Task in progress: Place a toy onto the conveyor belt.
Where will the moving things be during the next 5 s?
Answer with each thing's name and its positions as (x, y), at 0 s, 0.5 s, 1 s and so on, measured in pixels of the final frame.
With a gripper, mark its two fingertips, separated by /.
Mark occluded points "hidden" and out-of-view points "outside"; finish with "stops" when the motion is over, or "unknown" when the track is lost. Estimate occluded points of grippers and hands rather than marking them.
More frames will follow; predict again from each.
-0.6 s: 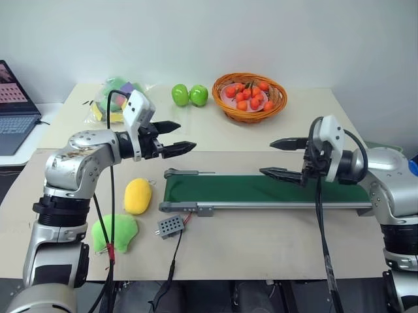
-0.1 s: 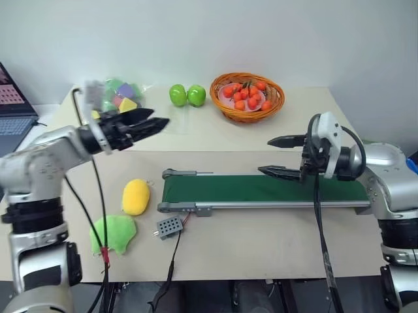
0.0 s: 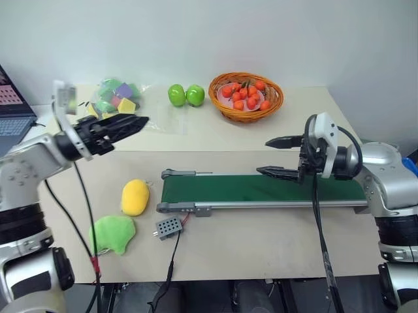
green plush toy: (115, 232) (115, 232) (115, 232) (117, 231) (118, 231) (118, 176) (166, 138) (178, 170) (182, 174) (188, 181) (219, 185)
left gripper: (138, 115)/(150, 118) (117, 159)/(126, 169) (95, 203)/(102, 219) (107, 227)/(109, 245) (116, 235)/(114, 243) (118, 184)/(114, 194) (163, 144)/(160, 152) (170, 167)/(167, 177) (175, 167)/(172, 180) (182, 168)/(180, 186) (155, 146)/(166, 173)
right gripper: (265, 144)/(255, 170) (255, 150)/(249, 176) (245, 155)/(243, 183) (243, 157)/(242, 185) (246, 158)/(244, 185) (243, 157)/(241, 185) (243, 156)/(240, 183) (247, 156)/(243, 183) (250, 155)/(246, 182) (253, 156)/(248, 183) (253, 156)/(250, 184)

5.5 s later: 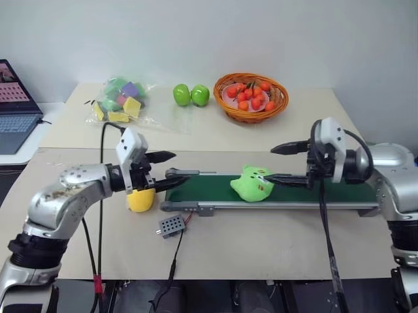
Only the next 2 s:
green plush toy: (253, 185) (289, 184) (325, 185) (362, 186) hidden
left gripper: (176, 155)/(191, 177) (184, 145)/(198, 168) (185, 137)/(199, 159) (186, 129)/(200, 151) (189, 123)/(203, 145)
right gripper: (270, 151)/(263, 177) (274, 146)/(265, 173) (274, 143)/(265, 170) (274, 140)/(265, 167) (274, 139)/(264, 166)

